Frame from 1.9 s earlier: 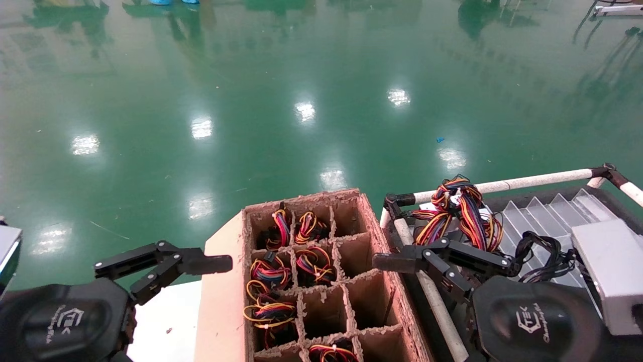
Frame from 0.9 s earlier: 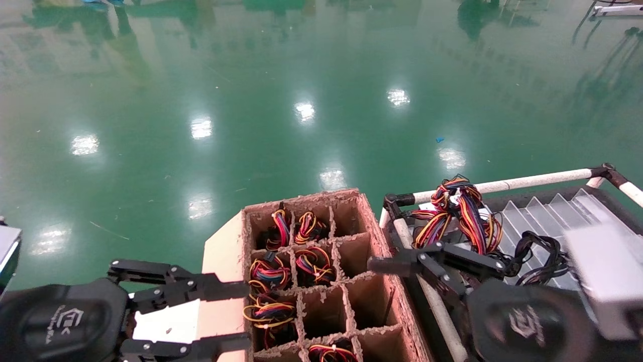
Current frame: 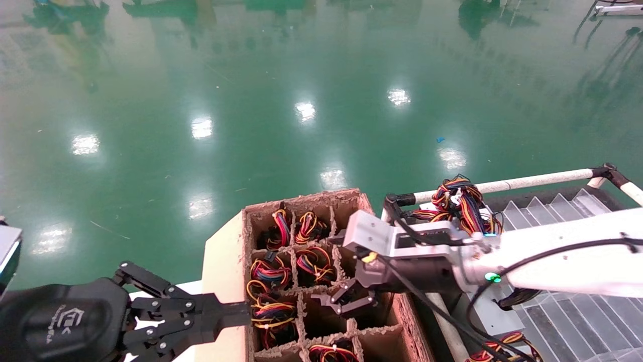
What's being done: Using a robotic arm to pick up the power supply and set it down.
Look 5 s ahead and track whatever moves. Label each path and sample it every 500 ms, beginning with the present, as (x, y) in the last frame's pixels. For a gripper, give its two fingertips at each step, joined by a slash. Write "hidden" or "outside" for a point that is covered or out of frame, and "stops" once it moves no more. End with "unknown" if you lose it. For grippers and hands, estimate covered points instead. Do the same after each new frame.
grey power supply with coloured cables: (314, 269) (314, 269) (314, 269) (312, 268) (311, 249) (335, 199) (462, 141) (588, 146) (618, 208) (614, 240) (610, 272)
robot's left gripper: (250, 314)/(250, 308) (250, 318)/(249, 304) (246, 338)/(246, 288) outside/(236, 270) outside/(231, 263) stops
robot's right gripper: (321, 298)/(331, 253) (310, 289)/(318, 251) (310, 282)/(314, 259) (310, 272)/(312, 265) (314, 228)/(315, 225) (349, 151)/(350, 148) (488, 76)/(490, 73) (637, 77)/(640, 73) outside outside outside

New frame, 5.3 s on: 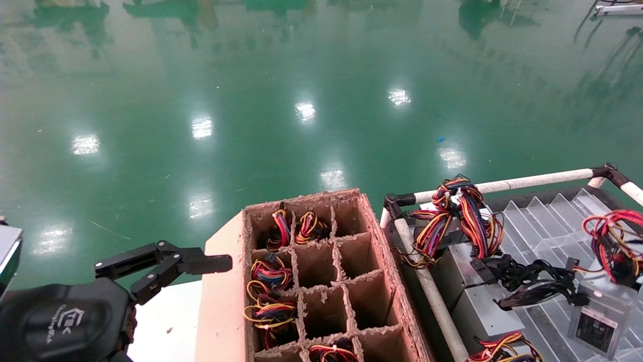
grey power supply with coloured cables: (608, 291) (599, 257) (630, 263) (604, 269) (560, 272) (533, 272) (527, 267) (522, 262) (533, 266) (553, 278) (571, 291)
robot's right gripper: outside outside outside outside (636, 260)/(637, 257) (575, 250)/(576, 248) (573, 231)/(574, 229) (552, 224)/(553, 222) (564, 241)/(565, 240) (618, 271)/(620, 269) outside

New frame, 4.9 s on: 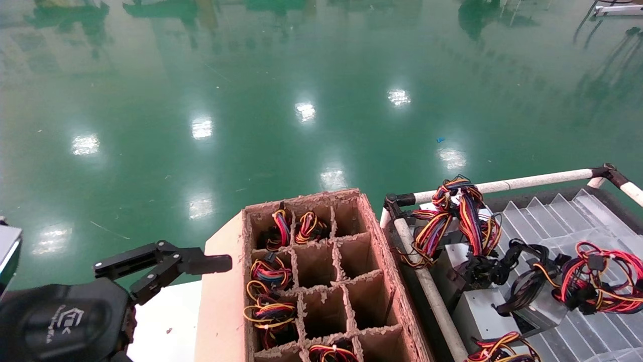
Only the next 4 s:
grey power supply with coloured cables: (569, 288) (576, 298) (557, 288) (527, 269) (515, 262) (505, 256) stops
robot's right gripper: outside outside (605, 268)/(607, 266) (531, 213)/(533, 212) (514, 214)/(515, 212) (521, 219)/(522, 217) (523, 218)/(529, 212) (532, 209)/(548, 191) (495, 219)/(513, 187)

